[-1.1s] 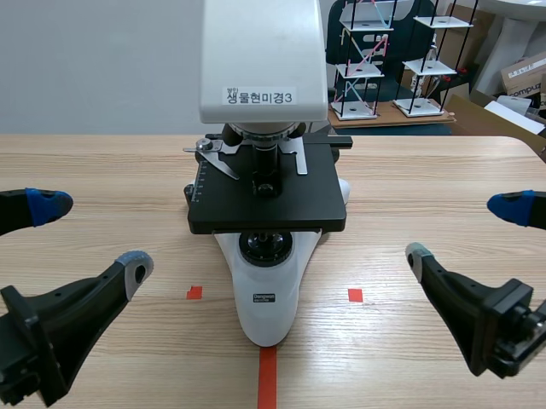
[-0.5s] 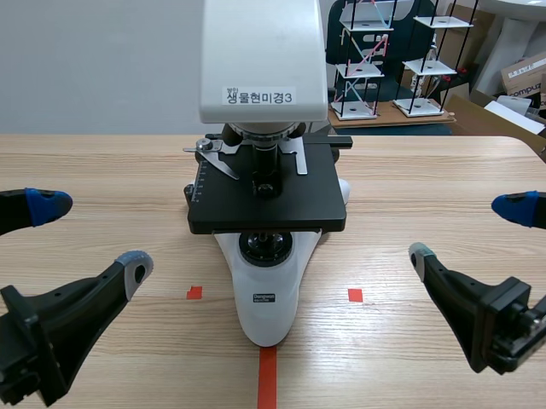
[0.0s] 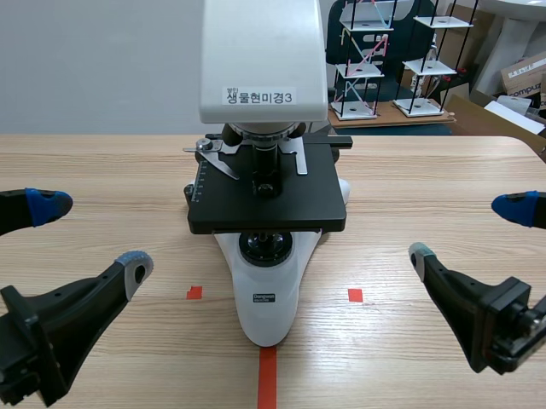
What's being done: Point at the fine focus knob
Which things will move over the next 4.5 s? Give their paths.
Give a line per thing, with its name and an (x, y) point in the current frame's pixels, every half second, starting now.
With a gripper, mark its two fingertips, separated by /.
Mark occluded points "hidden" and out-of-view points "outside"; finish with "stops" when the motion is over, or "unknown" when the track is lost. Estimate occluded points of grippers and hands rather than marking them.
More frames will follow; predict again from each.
robot's right gripper: (430, 248)/(509, 202) (459, 235)/(490, 218) (515, 222)/(515, 222) (515, 173)/(515, 173) (434, 143)/(434, 142) (414, 148)/(415, 147) stops

